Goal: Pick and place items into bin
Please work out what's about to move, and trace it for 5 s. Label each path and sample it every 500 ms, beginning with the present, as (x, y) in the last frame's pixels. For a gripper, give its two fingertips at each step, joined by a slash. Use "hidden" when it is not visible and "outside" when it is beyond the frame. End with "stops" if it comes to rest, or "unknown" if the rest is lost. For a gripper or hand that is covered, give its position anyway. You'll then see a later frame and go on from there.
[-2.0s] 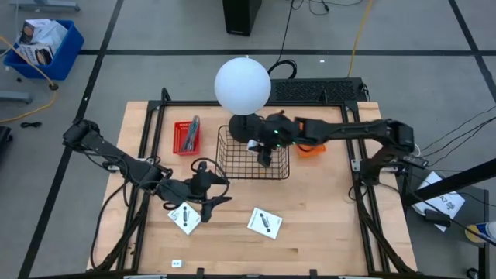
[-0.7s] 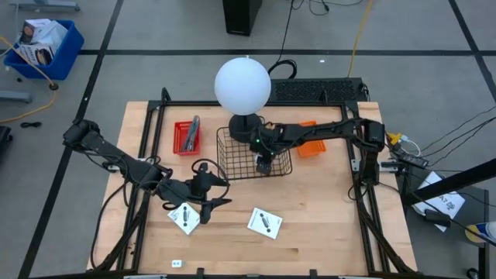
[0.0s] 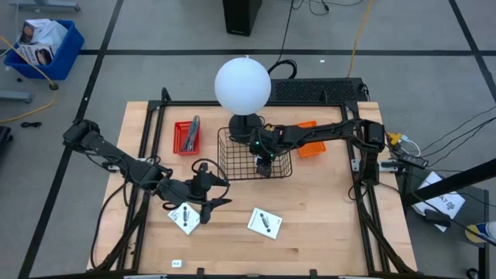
robot's left gripper: (231, 184)/(232, 199) (231, 184)/(232, 199) (228, 185)/(231, 199) (219, 203)/(220, 217) (198, 232)/(195, 248) (194, 248)/(192, 263) (190, 255)/(189, 270) (187, 258)/(185, 273) (183, 258)/(182, 272) (182, 264)/(181, 275) (184, 260)/(184, 269)
robot's right gripper: (256, 164)/(258, 159) (256, 166)/(258, 157) (253, 170)/(255, 160) (259, 208)/(257, 194) (265, 243)/(259, 228) (263, 243)/(257, 229) (262, 245)/(257, 231) (253, 254)/(248, 240) (253, 252)/(248, 239) (252, 249)/(247, 235) (252, 248)/(248, 235)

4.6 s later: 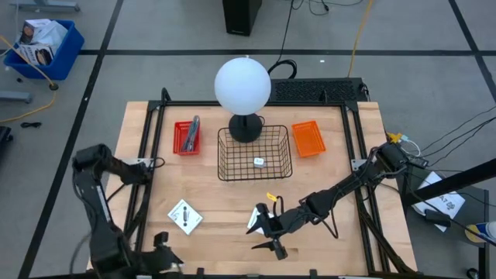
small white charger: (177, 263) (177, 263) (177, 263) (177, 263) (179, 263) hidden hidden hidden (198, 239) (211, 213) (224, 186)
robot's left gripper: (184, 263)/(184, 273) (182, 262)/(182, 270) (176, 260)/(178, 273) (174, 257)/(176, 272) (175, 257)/(177, 270) (177, 256)/(179, 269) (177, 255)/(180, 268) (177, 259)/(178, 265) (194, 240)/(196, 246) (212, 209)/(215, 215) (217, 163)/(221, 169)

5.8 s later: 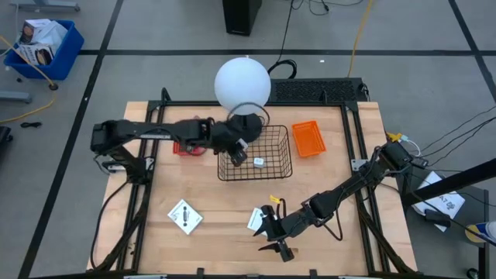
small white charger: (242, 144) (243, 154) (243, 154) (245, 157) hidden hidden hidden (246, 165) stops
robot's left gripper: (239, 143)/(242, 147) (239, 155)/(242, 159) (241, 153)/(244, 157) (246, 155)/(248, 160) (247, 159)/(248, 164) (246, 163)/(248, 168) (245, 158)/(248, 167) (247, 149)/(250, 161) (239, 197)/(238, 212) (233, 226)/(232, 242) (234, 225)/(234, 240)
robot's right gripper: (259, 250)/(254, 237) (258, 250)/(254, 237) (258, 250)/(254, 237) (258, 250)/(254, 237) (258, 250)/(254, 237) (258, 250)/(253, 237) (258, 250)/(254, 237) (260, 249)/(255, 237) (267, 244)/(264, 232) (267, 243)/(265, 232) (269, 230)/(269, 219)

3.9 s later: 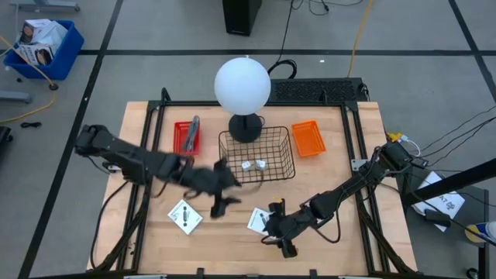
robot's left gripper: (242, 186)/(242, 201) (232, 224)/(231, 240) (234, 225)/(234, 240) (242, 227)/(241, 241) (249, 230)/(249, 242) (253, 230)/(254, 234) (253, 230)/(253, 230) (255, 228)/(255, 228) (254, 228)/(254, 229) (253, 228)/(253, 230) (258, 227)/(258, 228)
robot's right gripper: (267, 244)/(263, 232) (268, 243)/(265, 231) (269, 231)/(269, 220) (271, 229)/(272, 218) (272, 222)/(273, 213) (277, 208)/(277, 207) (279, 205)/(279, 205) (276, 211)/(276, 211) (271, 219)/(271, 219) (270, 227)/(270, 227) (266, 224)/(266, 224)

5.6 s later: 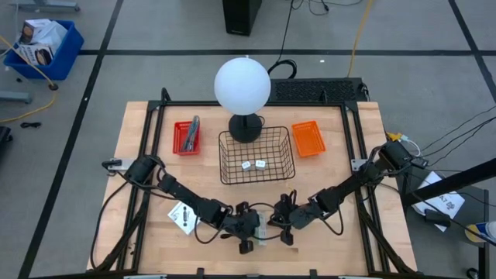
robot's left gripper: (259, 230)/(260, 231) (261, 232)/(261, 232) (264, 233)/(264, 233) (265, 230)/(265, 231) (264, 232)/(264, 233) (264, 232)/(264, 233) (264, 232)/(264, 234) (264, 232)/(264, 234) (258, 238)/(258, 241) (250, 233)/(251, 236) (247, 236)/(247, 238)
robot's right gripper: (267, 224)/(267, 224) (268, 224)/(268, 224) (267, 224)/(267, 224) (267, 224)/(267, 224) (267, 228)/(267, 228) (267, 227)/(267, 227) (268, 222)/(268, 222) (275, 215)/(276, 211) (281, 221)/(280, 212) (277, 230)/(276, 221) (268, 231)/(270, 221)

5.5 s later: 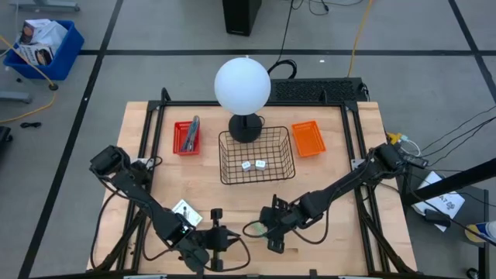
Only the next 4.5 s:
flat white and green box: (266, 230) (266, 230) (267, 229) (270, 224) (273, 219) (273, 219) (272, 219) (270, 224) (267, 227) (264, 227)
robot's left gripper: (241, 234)/(241, 237) (242, 232)/(243, 234) (243, 232)/(243, 234) (243, 232)/(243, 234) (244, 229)/(244, 231) (256, 224)/(256, 224) stops
robot's right gripper: (266, 234)/(267, 224) (268, 229)/(270, 220) (268, 229)/(270, 220) (268, 227)/(270, 217) (278, 217)/(281, 208) (290, 212)/(290, 211) (287, 213)/(287, 212) (279, 222)/(279, 222) (275, 225)/(275, 225) (272, 222)/(272, 222)

